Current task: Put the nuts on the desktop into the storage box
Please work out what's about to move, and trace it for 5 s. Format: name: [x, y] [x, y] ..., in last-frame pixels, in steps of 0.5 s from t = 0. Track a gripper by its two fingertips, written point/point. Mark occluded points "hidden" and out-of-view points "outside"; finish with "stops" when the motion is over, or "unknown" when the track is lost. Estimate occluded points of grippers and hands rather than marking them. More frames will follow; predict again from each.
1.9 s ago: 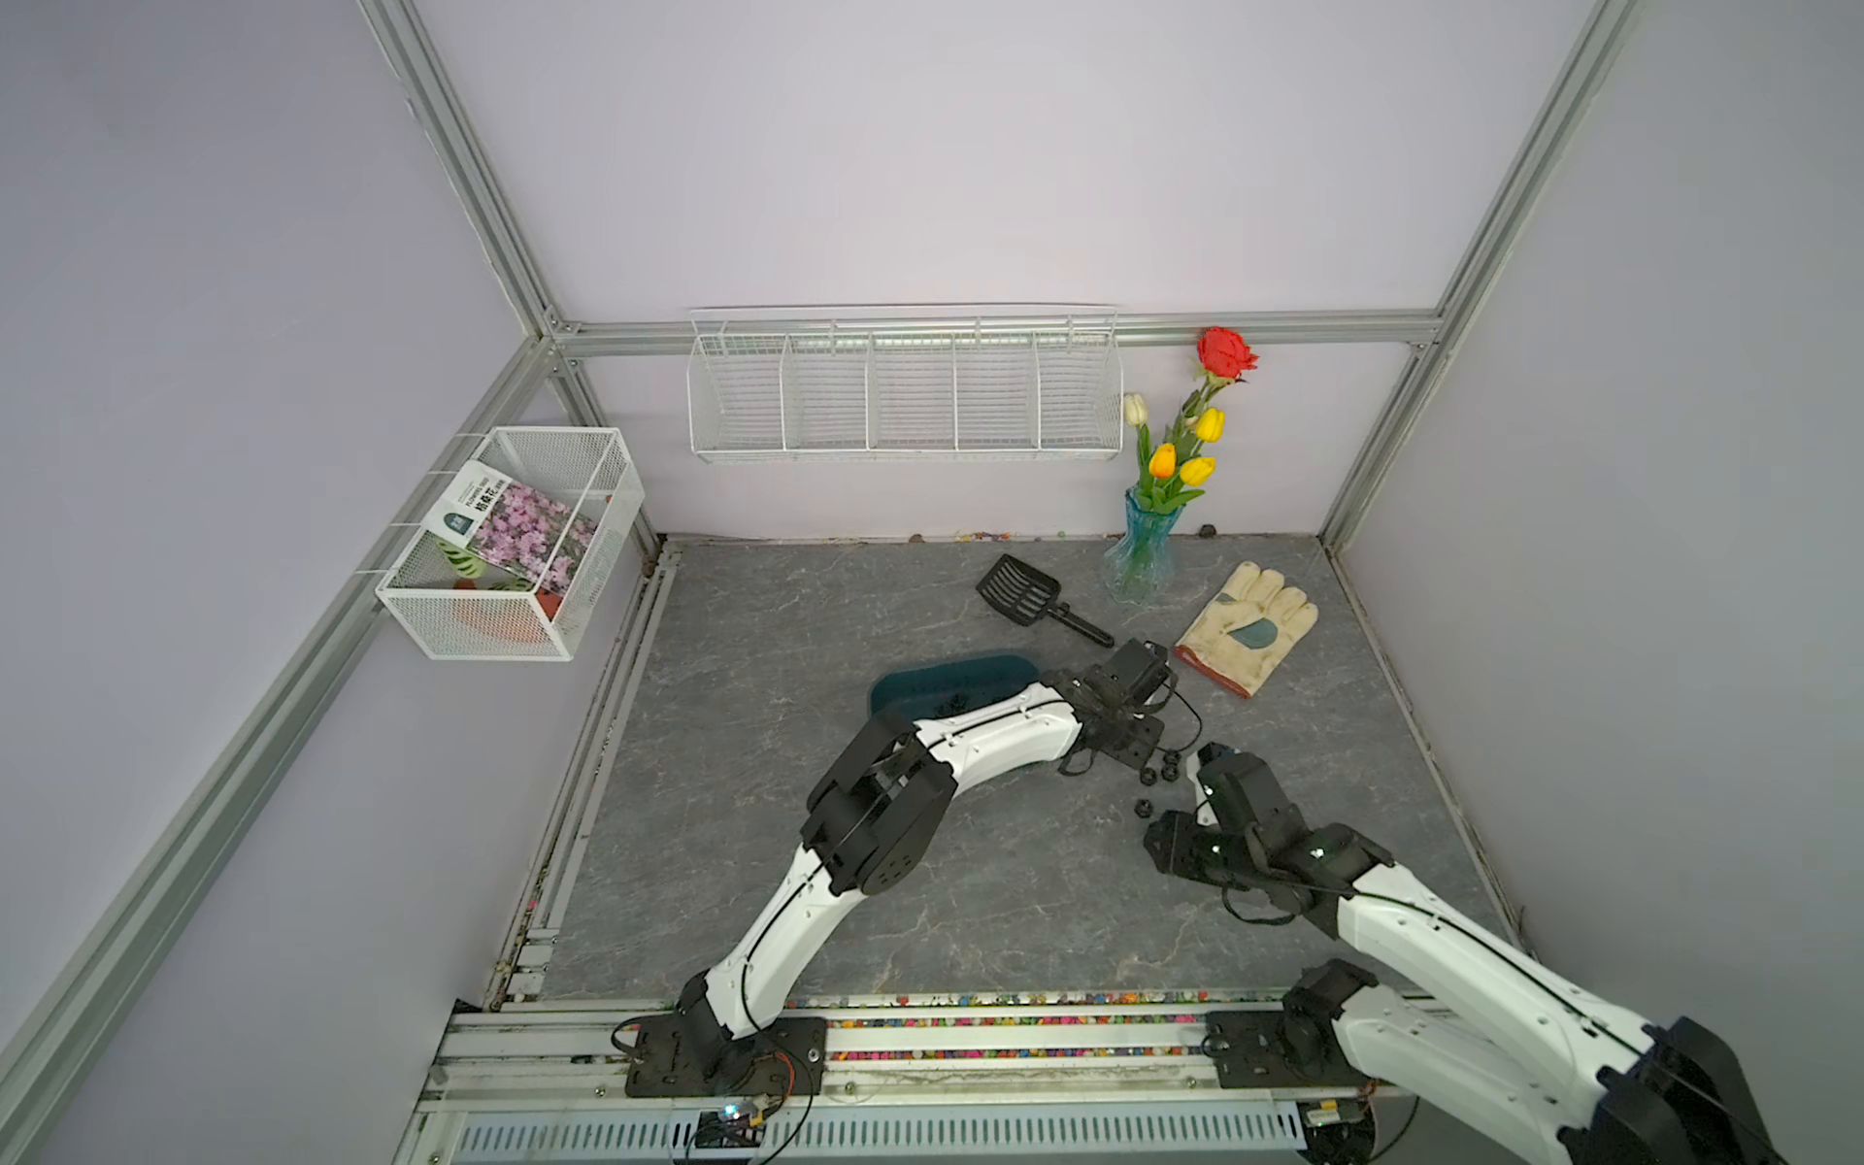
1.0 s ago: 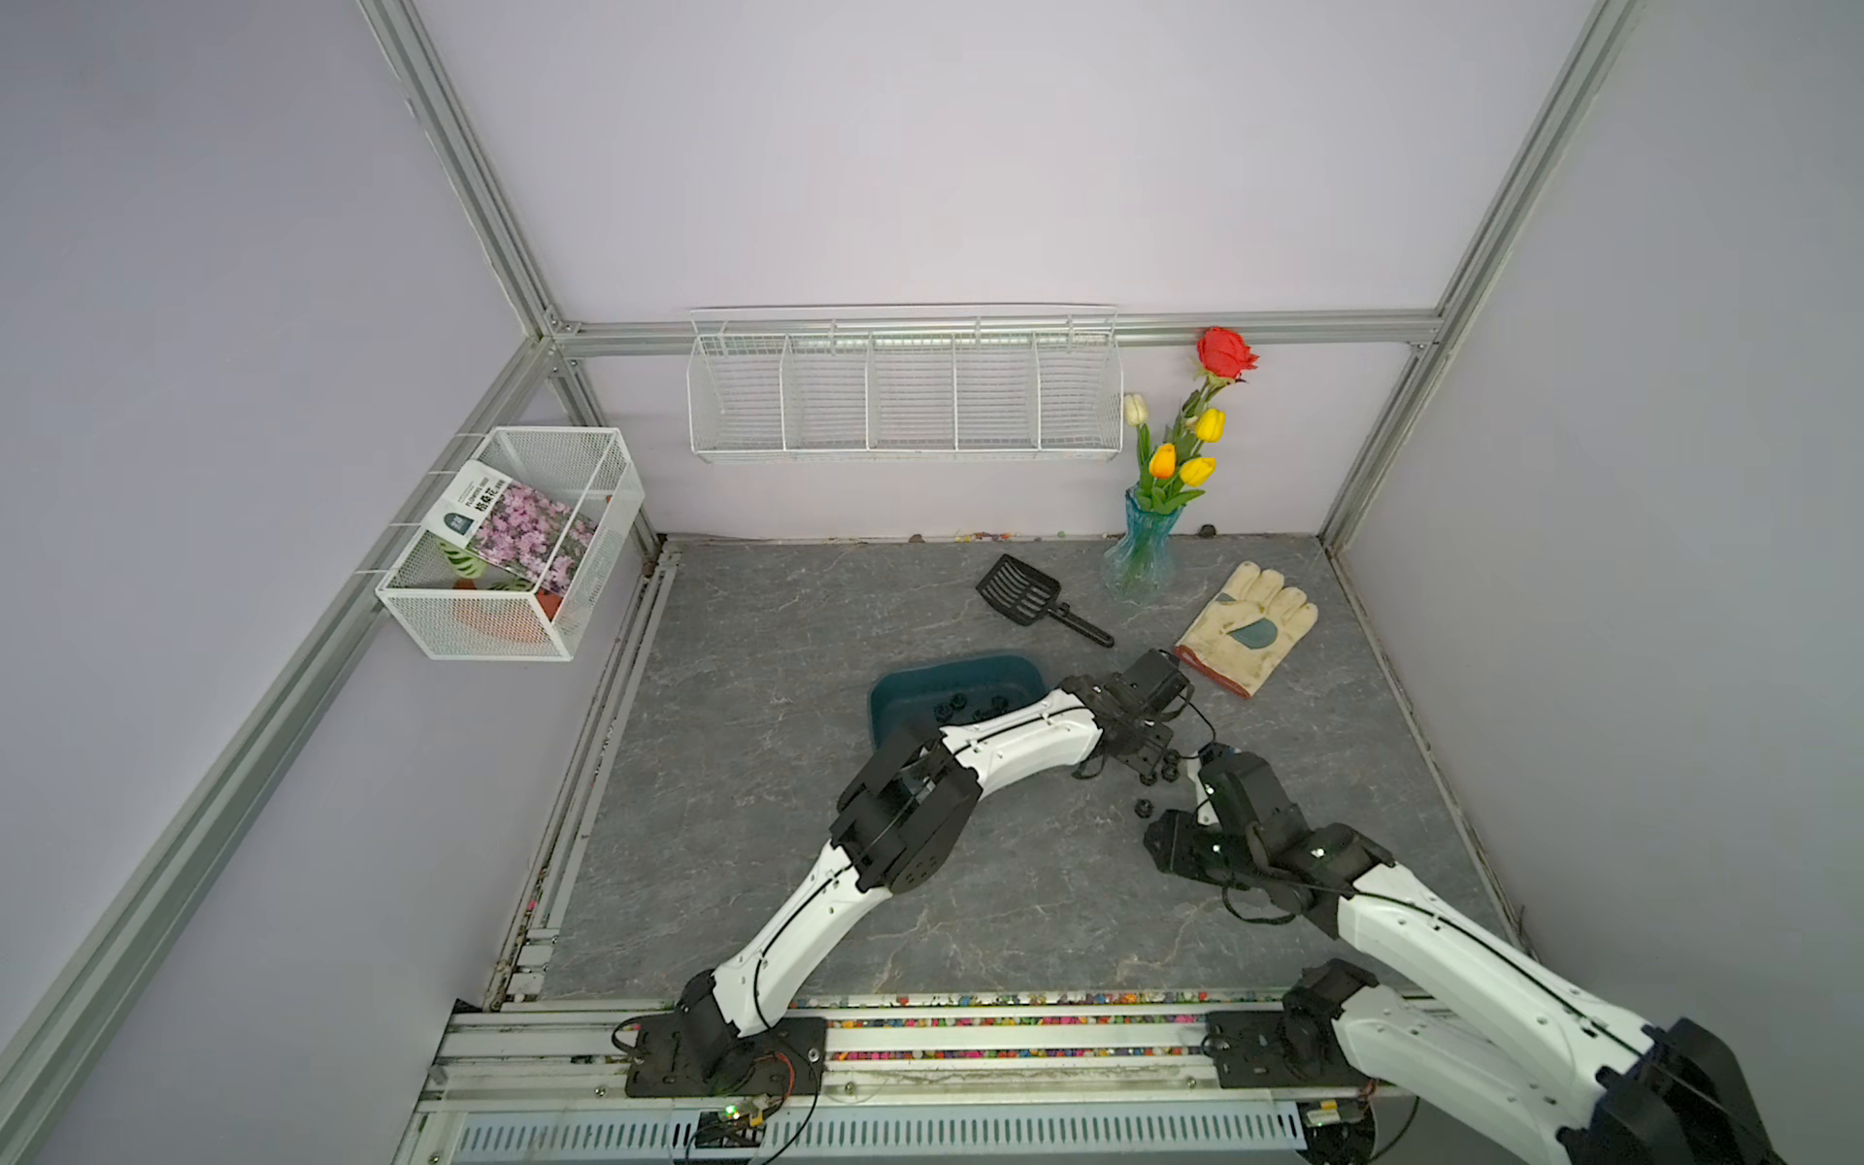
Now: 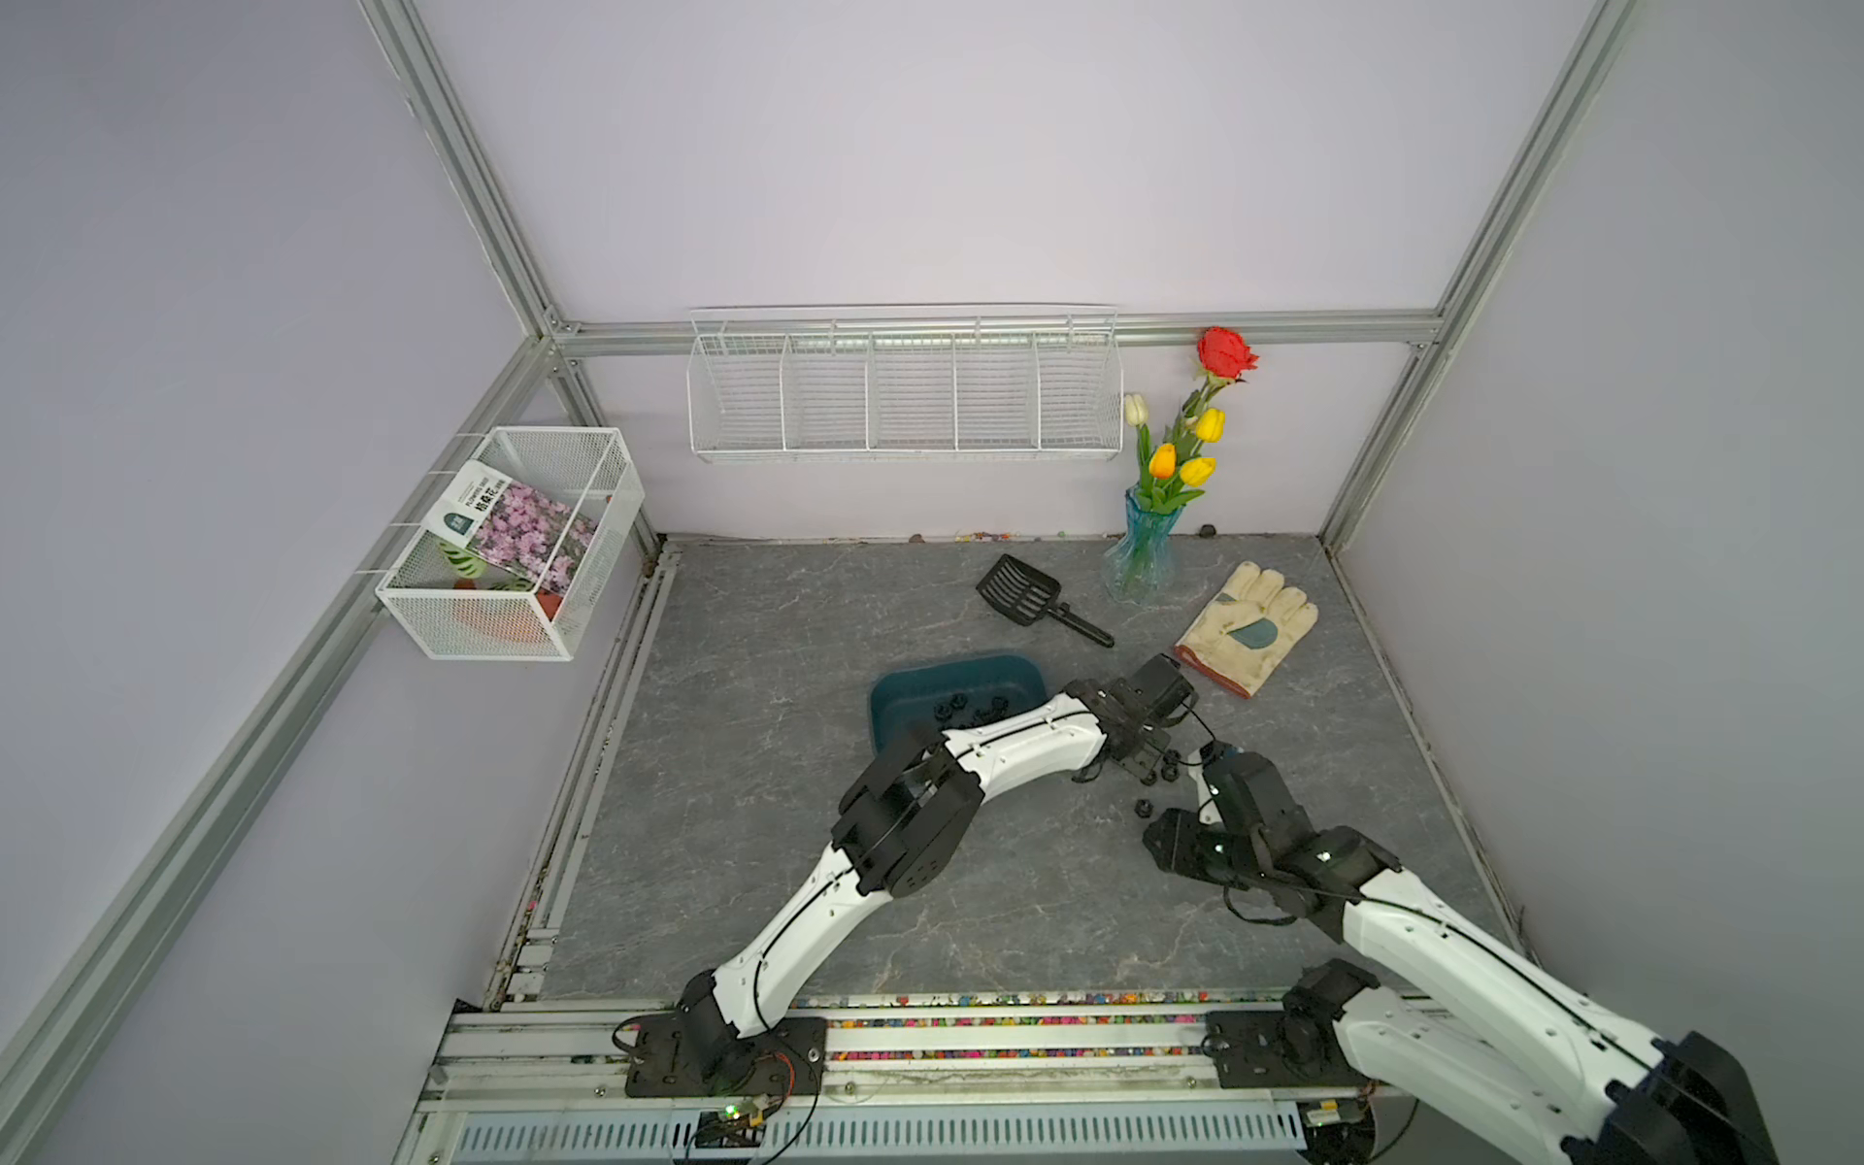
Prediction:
robot's left gripper: [1127, 739]/[1142, 749] [1108, 724]/[1123, 734] [1075, 675]/[1092, 684] [990, 681]/[1006, 687] [977, 692]/[993, 696] [975, 701]/[991, 704] [971, 705]/[996, 710] [997, 689]/[1027, 697] [1055, 667]/[1088, 678] [1133, 718]/[1163, 735] [1153, 741]/[1182, 757]
robot's right gripper: [1145, 838]/[1175, 845] [1144, 838]/[1174, 846] [1126, 825]/[1155, 830] [1074, 785]/[1099, 786] [1037, 768]/[1061, 766] [1034, 770]/[1058, 767] [1035, 771]/[1060, 768] [1056, 772]/[1083, 769] [1138, 785]/[1168, 790] [1175, 813]/[1206, 825] [1186, 817]/[1216, 830]

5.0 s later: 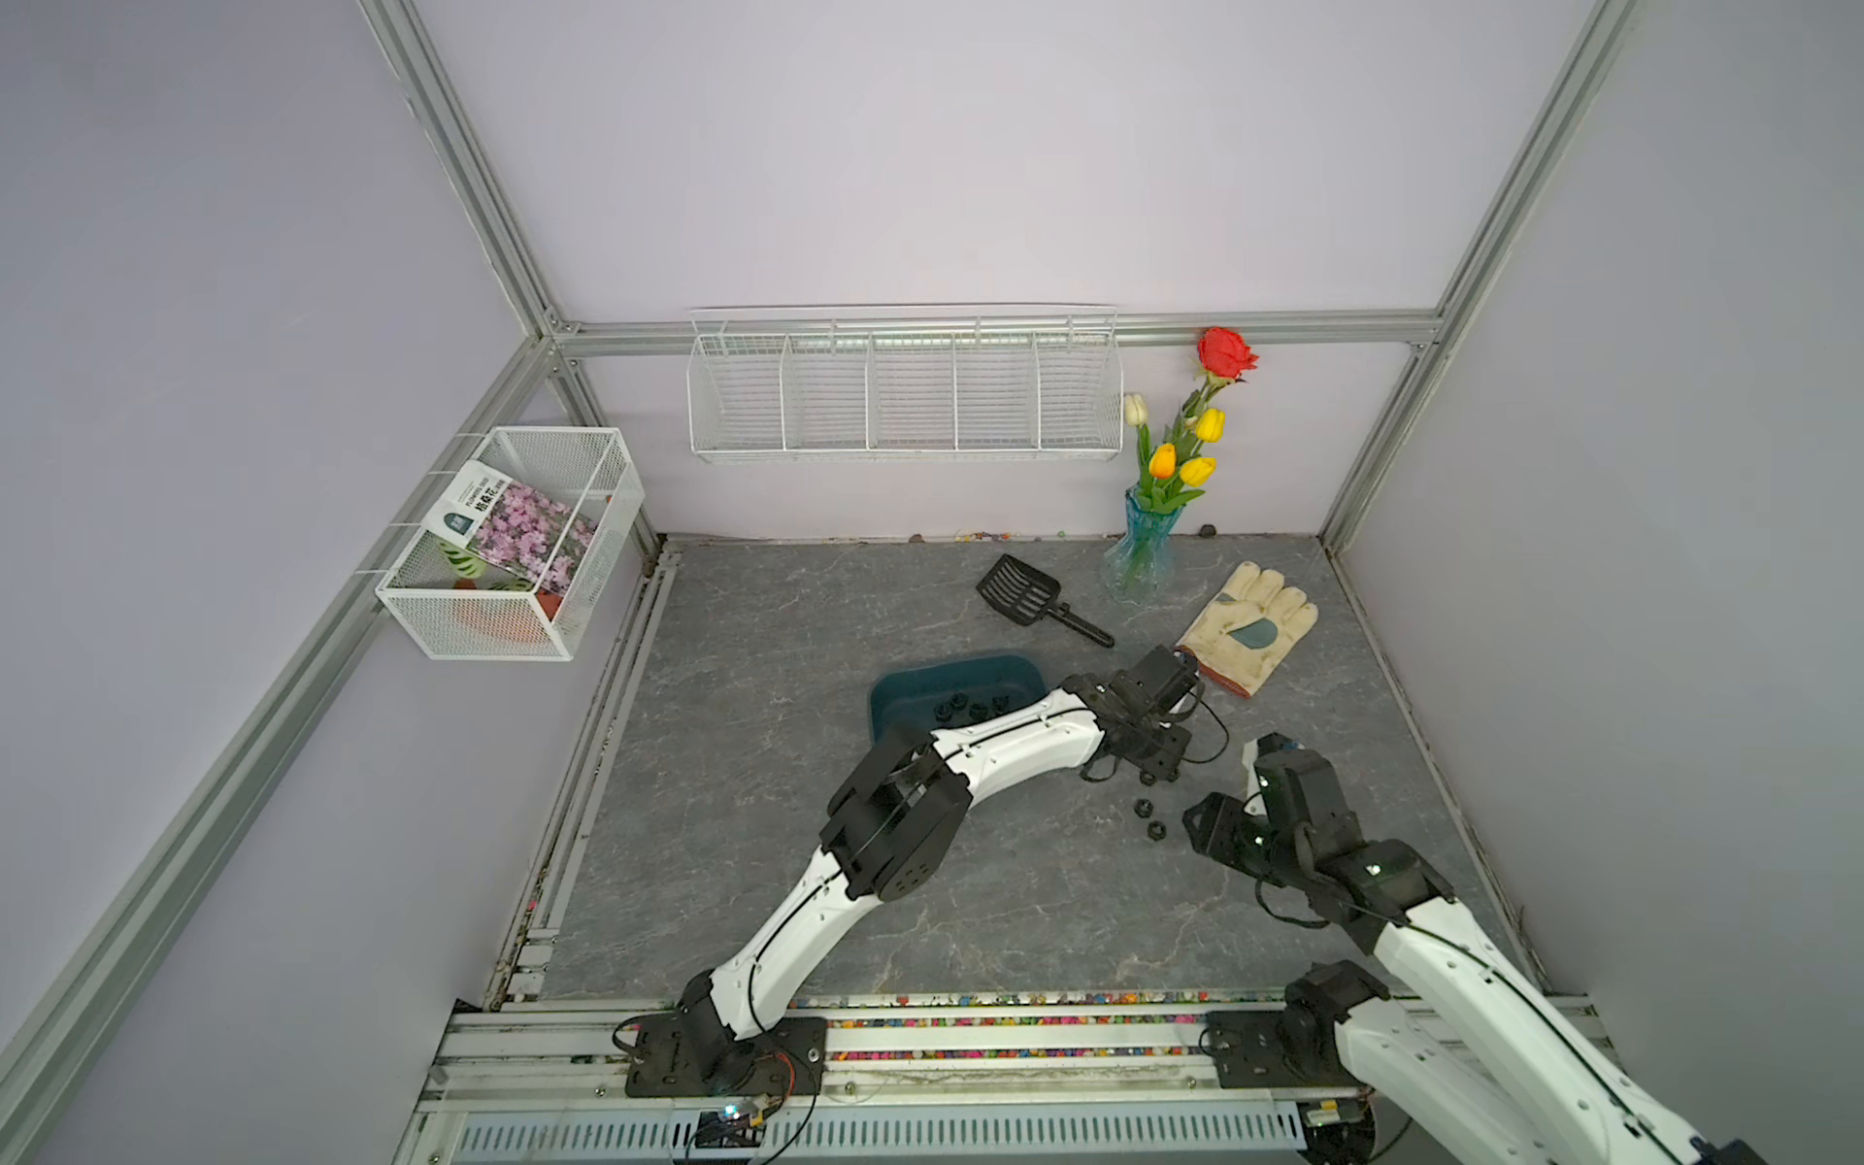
robot's left gripper: [1153, 742]/[1182, 759] [1174, 755]/[1203, 772] [1175, 749]/[1202, 767] [1153, 738]/[1181, 756] [1131, 727]/[1159, 745] [1131, 718]/[1159, 734] [1121, 723]/[1149, 738] [1123, 731]/[1145, 743] [1125, 731]/[1138, 739] [1100, 682]/[1115, 689] [998, 672]/[1013, 676]
robot's right gripper: [1186, 817]/[1216, 831] [1184, 820]/[1214, 834] [1181, 819]/[1211, 833] [1180, 819]/[1210, 832] [1176, 816]/[1205, 829] [1173, 816]/[1202, 830] [1169, 817]/[1197, 831] [1167, 817]/[1196, 830] [1165, 818]/[1193, 831] [1132, 780]/[1158, 788] [1067, 752]/[1093, 756]

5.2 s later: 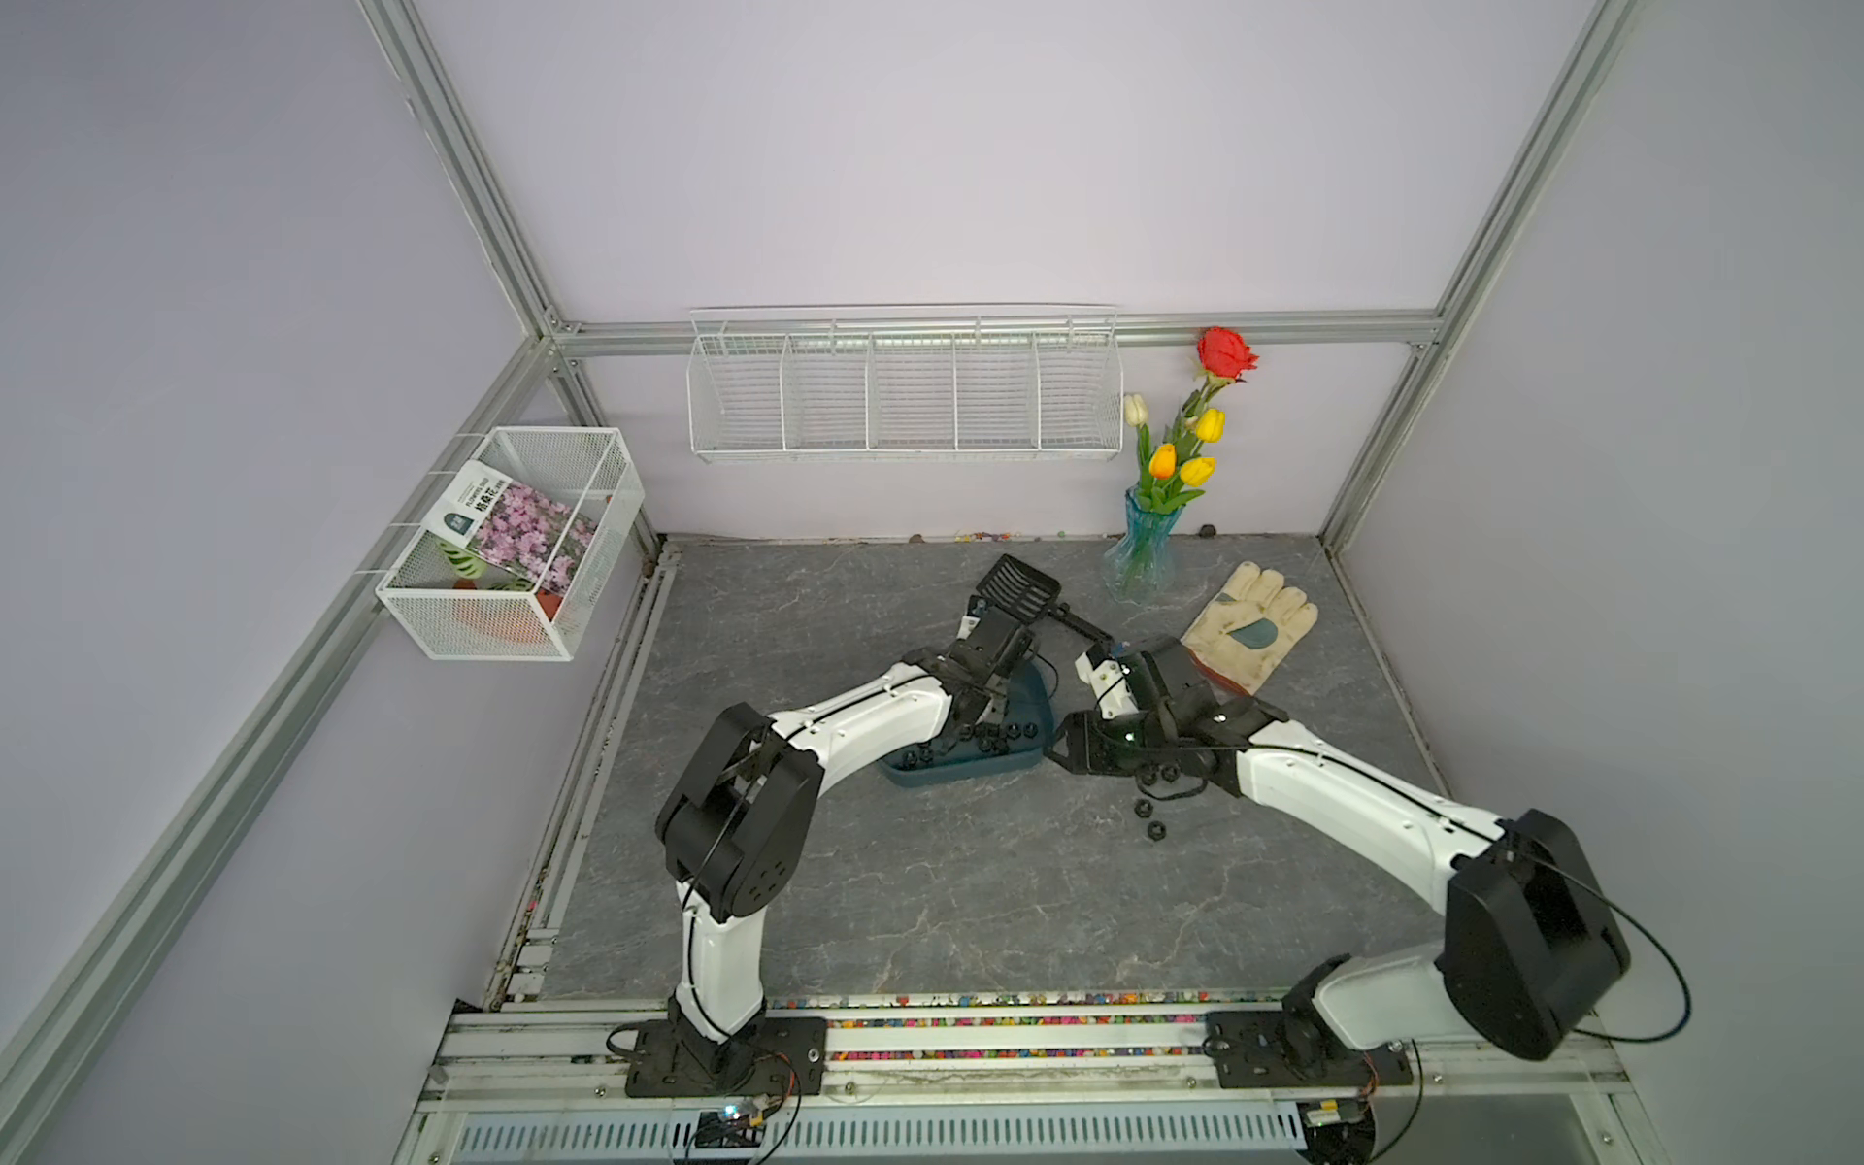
robot's left gripper: [959, 685]/[974, 687] [949, 693]/[963, 695] [950, 704]/[967, 706] [946, 690]/[975, 693] [1021, 679]/[1052, 689] [1093, 757]/[1123, 778] [1088, 754]/[1146, 797] stops
robot's right gripper: [1043, 751]/[1070, 753] [1009, 759]/[1036, 760] [1007, 762]/[1033, 762] [1042, 761]/[1072, 761] [1144, 763]/[1177, 773] [1156, 773]/[1189, 783] [1156, 770]/[1188, 779] [1158, 763]/[1190, 772] [1161, 751]/[1192, 760] [1160, 757]/[1191, 766] [1163, 773]/[1189, 779]

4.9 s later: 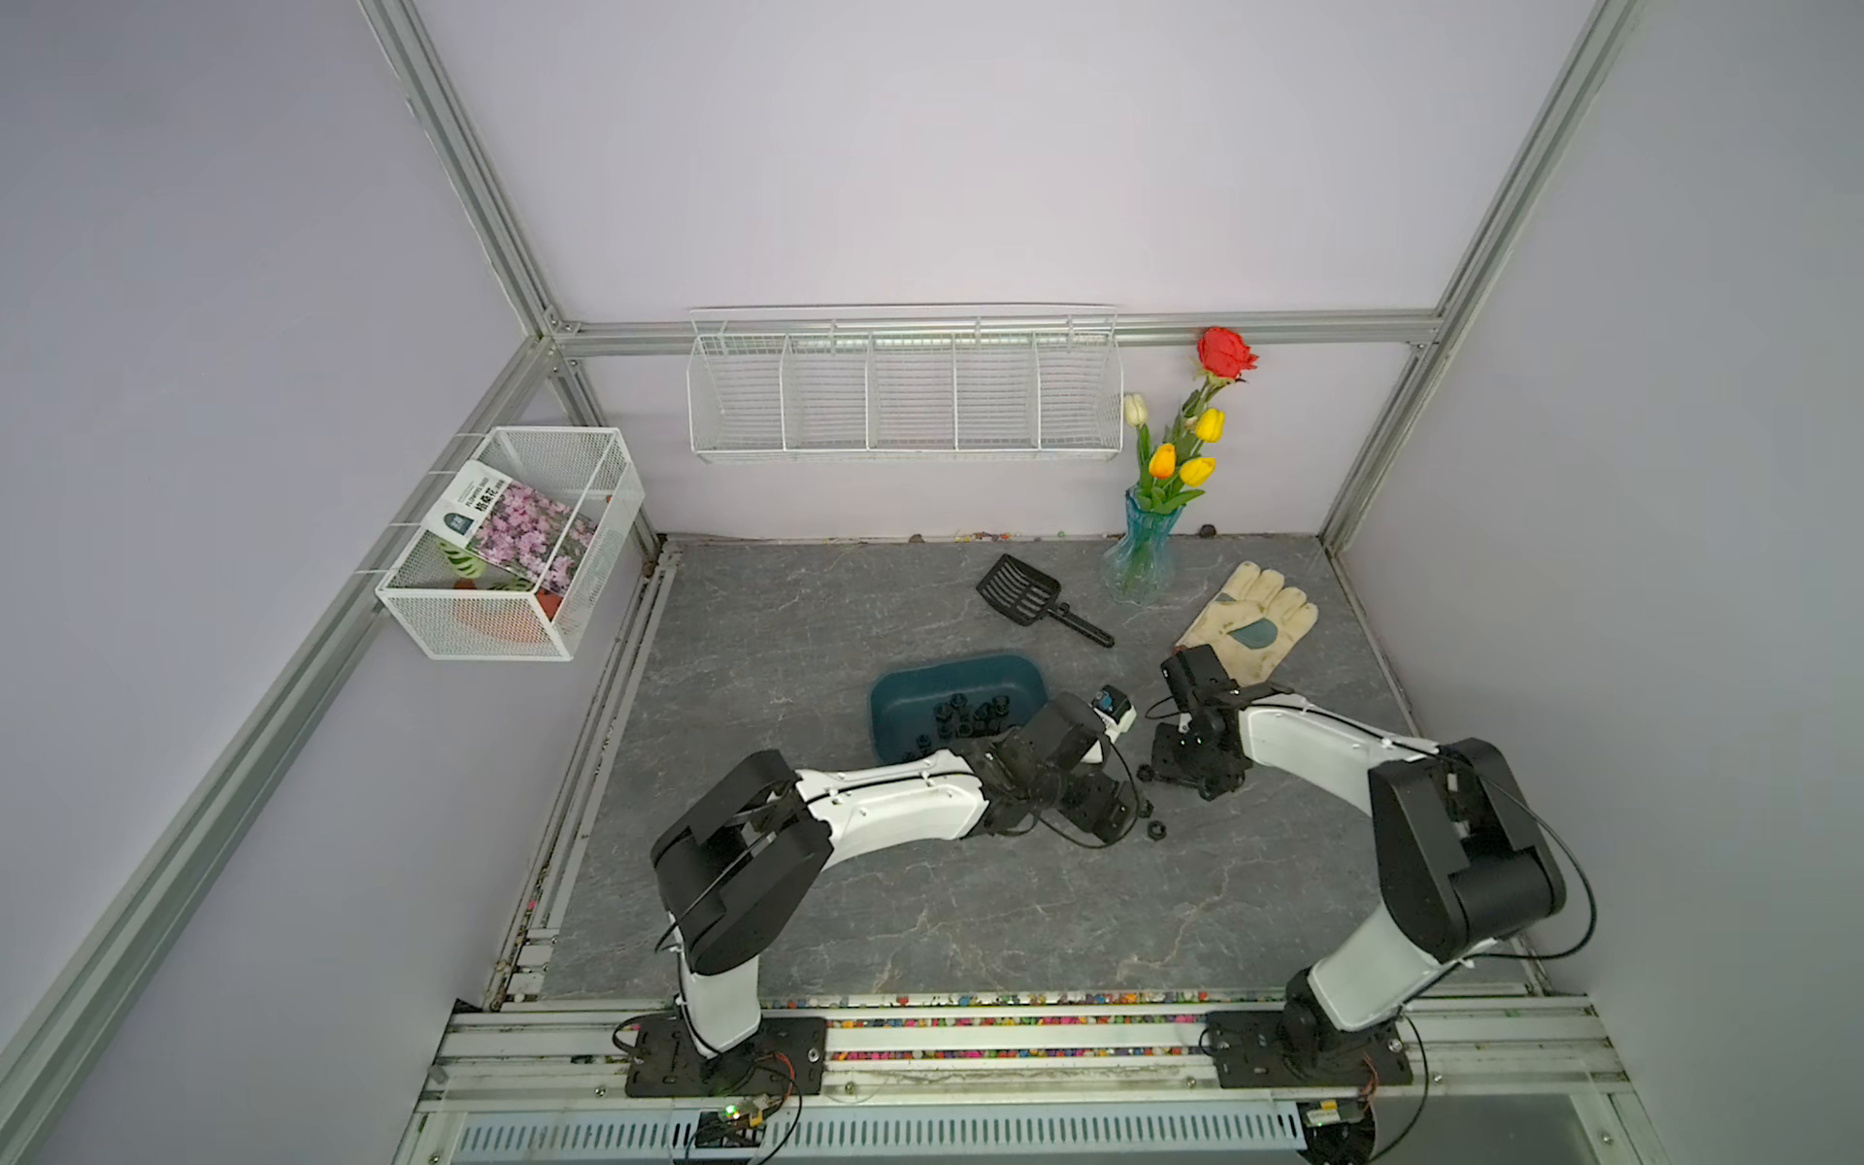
robot's left gripper: [1085, 765]/[1141, 806] [1086, 764]/[1142, 805] [1073, 756]/[1129, 800] [1007, 754]/[1067, 791] [948, 750]/[1014, 775] [946, 747]/[1013, 771] [949, 748]/[1016, 771] [947, 750]/[1013, 775] [980, 761]/[1044, 799] [1033, 789]/[1090, 839] [1046, 794]/[1100, 846]
robot's right gripper: [1161, 772]/[1190, 779] [1168, 774]/[1185, 778] [1148, 741]/[1165, 743] [1063, 696]/[1080, 695] [1002, 714]/[1017, 712] [999, 733]/[1014, 730] [996, 731]/[1013, 728] [996, 725]/[1022, 720] [1064, 694]/[1094, 691] [1136, 759]/[1167, 760] [1134, 770]/[1165, 772]

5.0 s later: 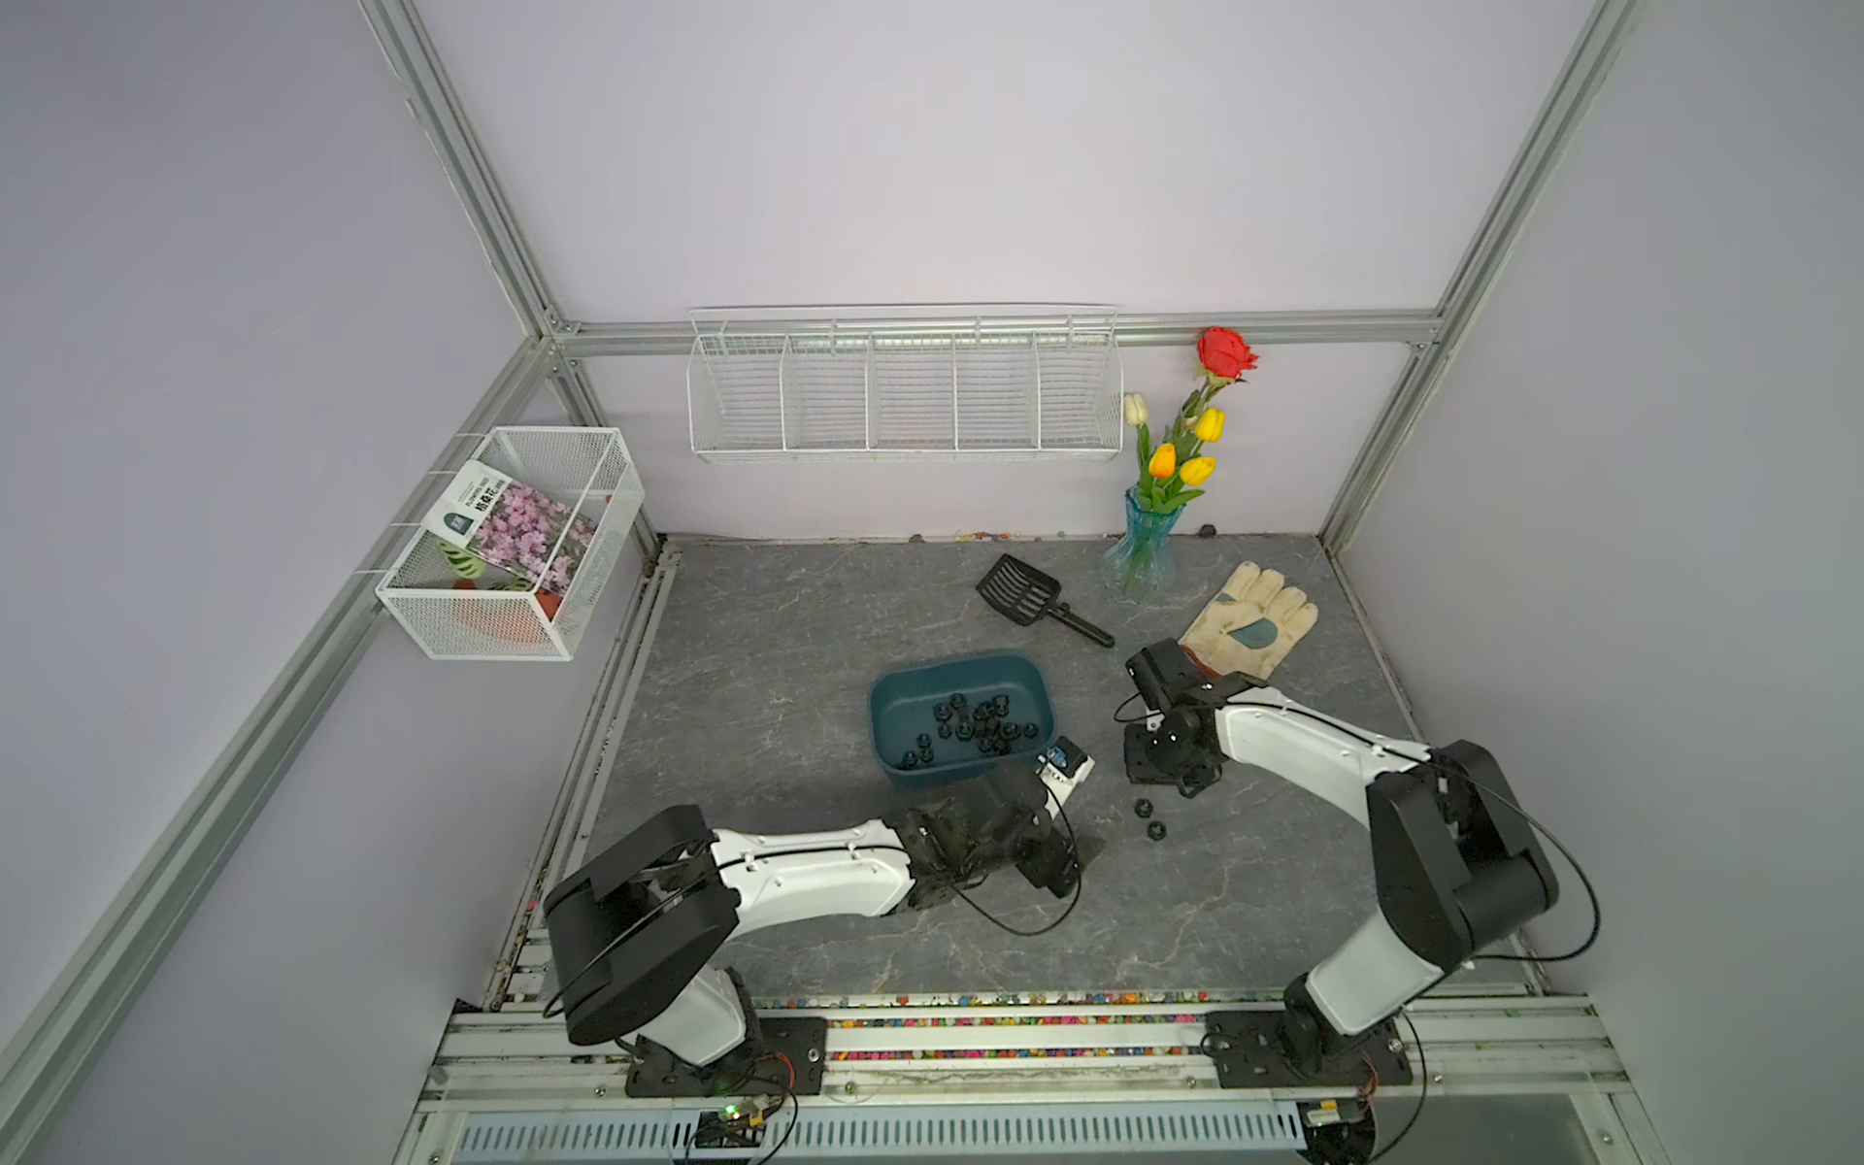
robot's left gripper: [1046, 794]/[1100, 846] [1046, 794]/[1101, 846] [1047, 794]/[1101, 845] [1037, 782]/[1094, 832] [977, 759]/[1039, 799] [949, 758]/[1015, 794] [949, 760]/[1015, 794] [950, 760]/[1015, 795] [955, 758]/[1020, 796] [996, 774]/[1058, 822] [1047, 792]/[1105, 848]
robot's right gripper: [1134, 771]/[1164, 773] [1132, 776]/[1158, 778] [1136, 775]/[1153, 776] [1106, 734]/[1122, 734] [1034, 705]/[1049, 703] [986, 723]/[1000, 719] [981, 728]/[995, 725] [976, 731]/[1002, 725] [980, 707]/[1008, 700] [1065, 730]/[1098, 724] [1129, 788]/[1163, 787]

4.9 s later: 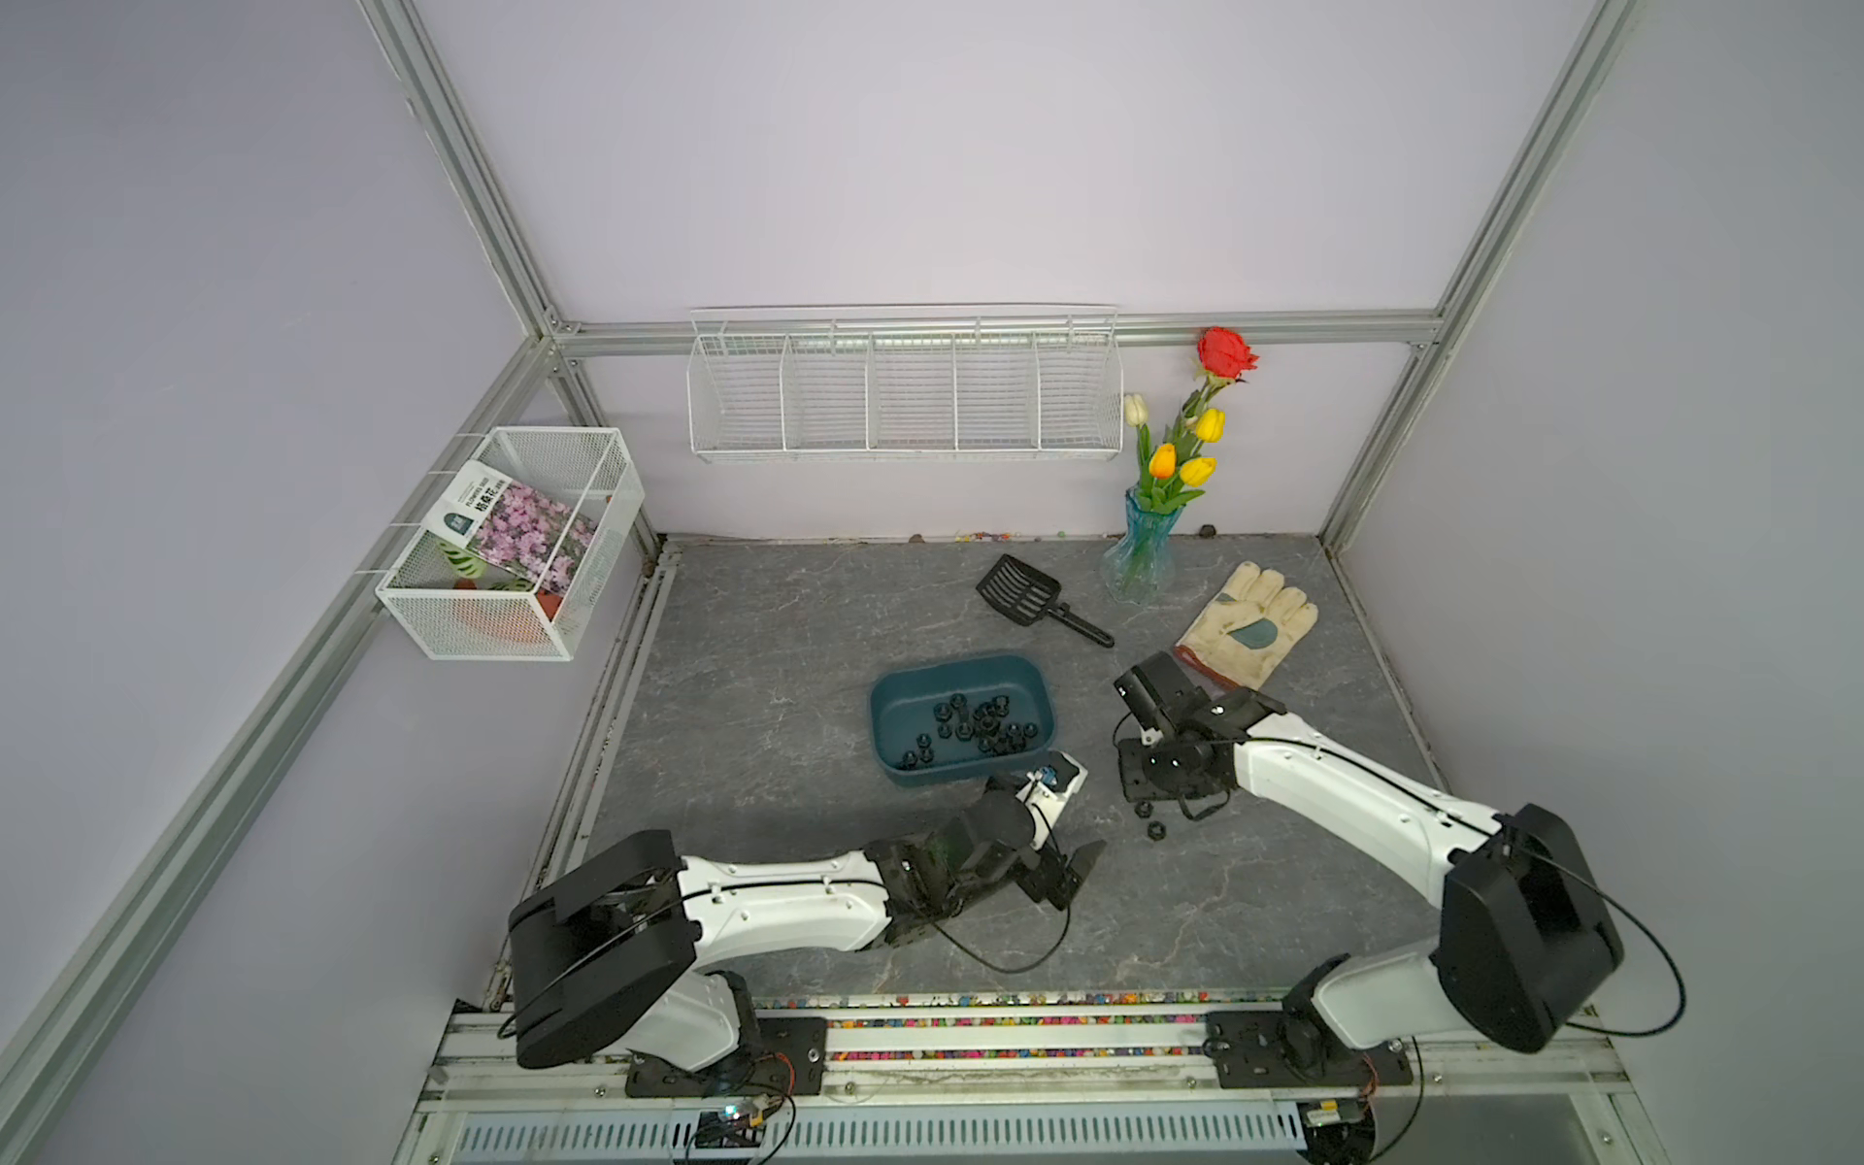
small black nut: [1142, 810] [1142, 810] hidden hidden hidden hidden hidden hidden hidden hidden [1005, 740]
robot's left gripper: [1042, 790]/[1101, 845] [1050, 798]/[1107, 854] [1052, 800]/[1110, 856] [1053, 800]/[1110, 856] [1048, 795]/[1107, 849] [996, 757]/[1060, 800] [948, 752]/[1017, 783] [948, 752]/[1017, 783] [949, 753]/[1018, 784] [963, 760]/[1030, 799] [1007, 766]/[1071, 817]
robot's right gripper: [1128, 781]/[1162, 780] [1131, 808]/[1164, 809] [1125, 809]/[1155, 810] [1133, 807]/[1151, 808] [1125, 785]/[1142, 786] [1055, 723]/[1071, 721] [994, 728]/[1010, 724] [990, 739]/[1006, 736] [984, 739]/[1008, 734] [989, 730]/[1017, 723] [1057, 717]/[1089, 711]

